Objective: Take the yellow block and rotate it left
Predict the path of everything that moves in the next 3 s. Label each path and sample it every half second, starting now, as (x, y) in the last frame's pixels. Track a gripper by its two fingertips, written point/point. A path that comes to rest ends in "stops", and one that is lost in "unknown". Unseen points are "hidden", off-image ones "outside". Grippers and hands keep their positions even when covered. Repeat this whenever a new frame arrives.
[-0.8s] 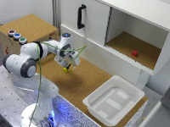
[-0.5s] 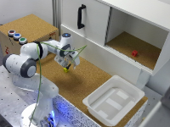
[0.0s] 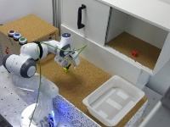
gripper: (75, 65)/(69, 61) (75, 65)/(69, 61) (72, 64)/(65, 60) (70, 66)/(62, 63) (71, 68)/(63, 65) (70, 67)/(66, 66) (68, 63)/(65, 62)

